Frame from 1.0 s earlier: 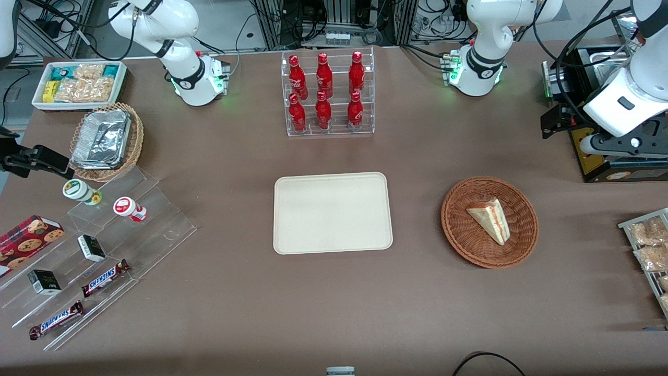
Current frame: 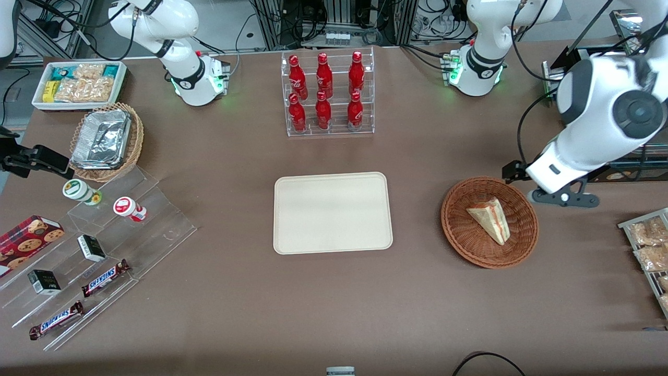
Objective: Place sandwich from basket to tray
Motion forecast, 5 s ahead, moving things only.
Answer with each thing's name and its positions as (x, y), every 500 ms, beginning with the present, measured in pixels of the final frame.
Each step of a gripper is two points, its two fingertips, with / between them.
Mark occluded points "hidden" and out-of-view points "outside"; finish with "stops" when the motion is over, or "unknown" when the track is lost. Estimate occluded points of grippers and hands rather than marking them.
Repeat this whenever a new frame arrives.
triangular sandwich: (491, 219) (491, 219) (491, 219) (491, 219) (491, 220) (490, 222) (464, 218) (404, 215) (357, 213) (336, 212) (334, 212)
gripper: (508, 181)/(544, 185) (494, 197)/(527, 198) (488, 211)/(514, 199) (484, 215)/(507, 200) (481, 217)/(500, 204) (488, 215)/(495, 210) (463, 205)/(468, 203) (403, 202)/(408, 200) (353, 201)/(358, 200) (331, 199)/(336, 198) (329, 201)/(337, 199)

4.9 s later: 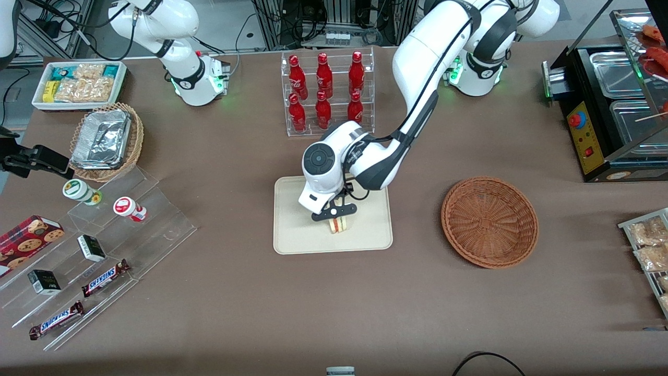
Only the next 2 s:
gripper: (331, 200)/(336, 199) (318, 204)/(340, 198) (315, 197)/(345, 191) (365, 204)/(399, 201) (423, 204)/(459, 205)

